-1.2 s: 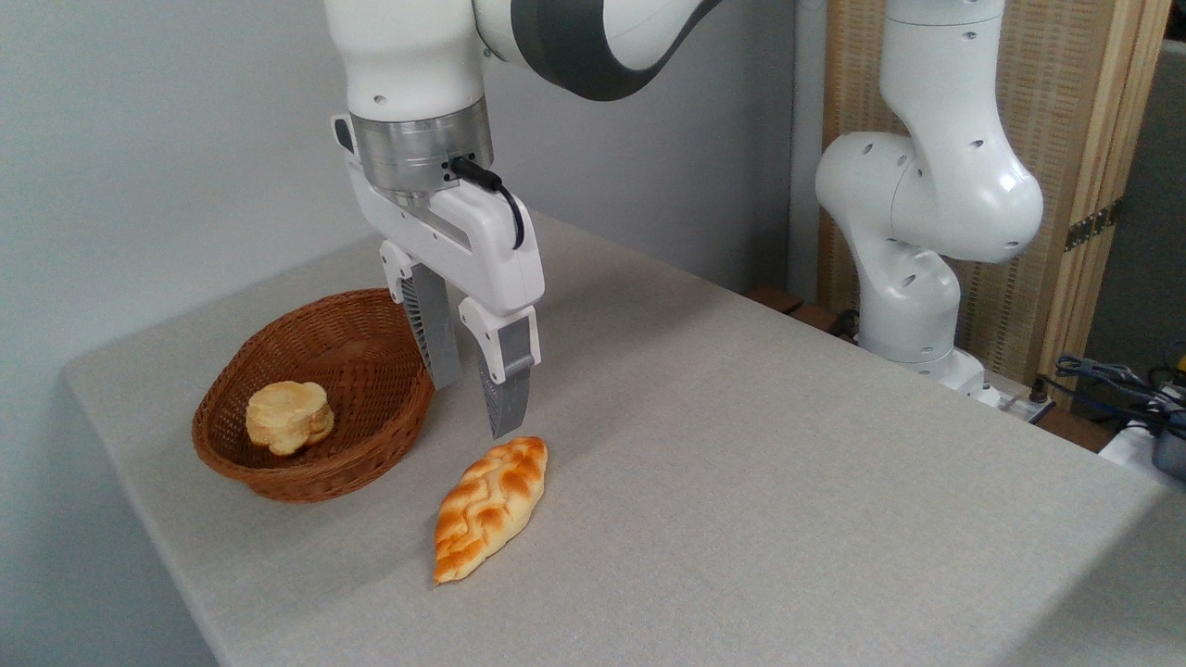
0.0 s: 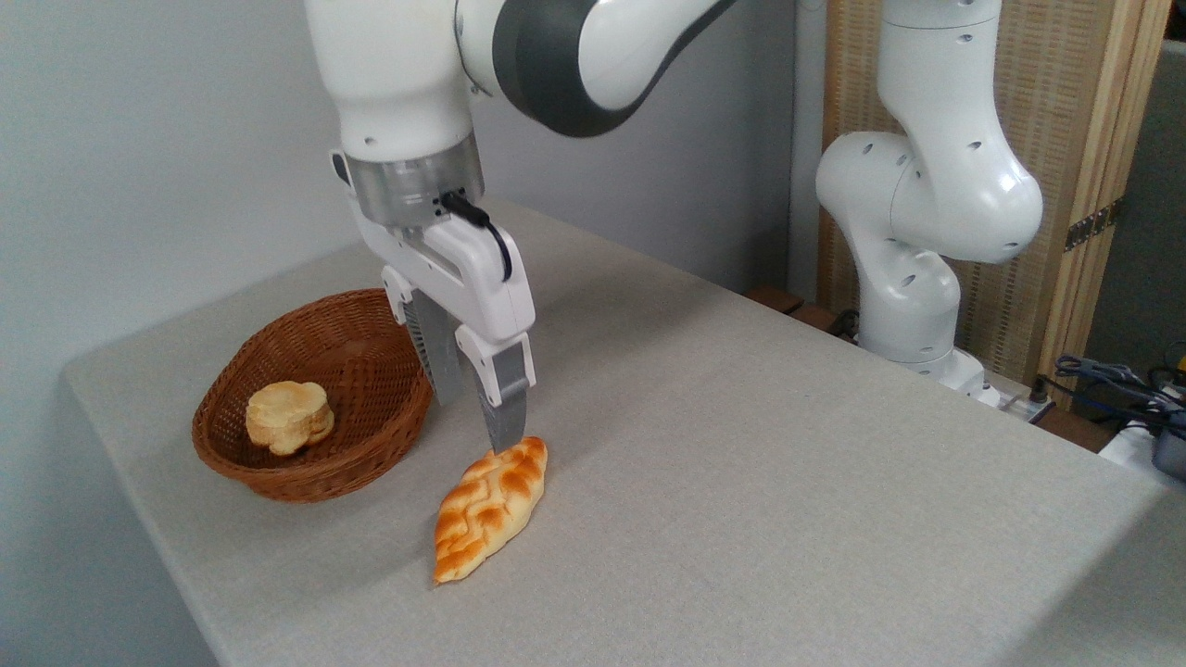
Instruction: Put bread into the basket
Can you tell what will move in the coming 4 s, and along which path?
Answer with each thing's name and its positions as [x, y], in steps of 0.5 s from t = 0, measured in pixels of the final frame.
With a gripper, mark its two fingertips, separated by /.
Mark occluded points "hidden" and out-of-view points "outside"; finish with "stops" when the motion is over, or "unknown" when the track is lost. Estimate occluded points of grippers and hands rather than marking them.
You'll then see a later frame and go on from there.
long braided bread: [489, 508] [489, 508] [489, 508] [489, 508] [489, 508] [445, 453] [373, 363] [321, 339] [324, 369]
robot gripper: [447, 404]/[504, 450] [447, 458]/[521, 495] [450, 471]/[526, 503] [451, 479]/[525, 511] [459, 483]/[520, 511] [424, 427]/[471, 455] [359, 333]/[398, 363] [315, 315]/[345, 346] [309, 343]/[348, 376]

